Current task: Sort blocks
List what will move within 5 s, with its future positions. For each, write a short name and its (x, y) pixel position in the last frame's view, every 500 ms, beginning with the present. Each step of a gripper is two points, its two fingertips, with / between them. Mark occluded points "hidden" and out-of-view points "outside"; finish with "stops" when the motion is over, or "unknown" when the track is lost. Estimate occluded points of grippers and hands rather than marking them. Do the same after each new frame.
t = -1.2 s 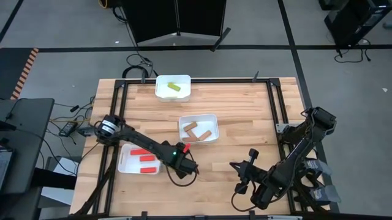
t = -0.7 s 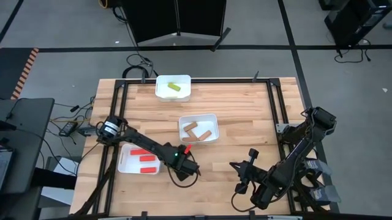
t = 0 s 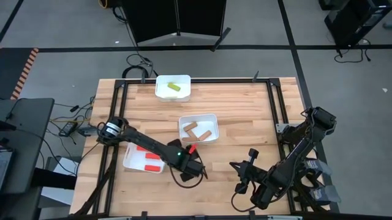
robot's left gripper: (183, 157)/(185, 161) (180, 114)/(182, 117) (177, 82)/(179, 85) (166, 72)/(174, 83) (150, 86)/(152, 89) (154, 111)/(154, 111) (151, 119)/(151, 119) (150, 123)/(150, 123) (155, 132)/(155, 132) stops
robot's right gripper: (230, 163)/(230, 163) (230, 163)/(230, 163) (227, 163)/(227, 162) (222, 160)/(222, 160) (214, 154)/(214, 154) (221, 137)/(221, 137) (239, 139)/(239, 139) (243, 140)/(243, 140) stops

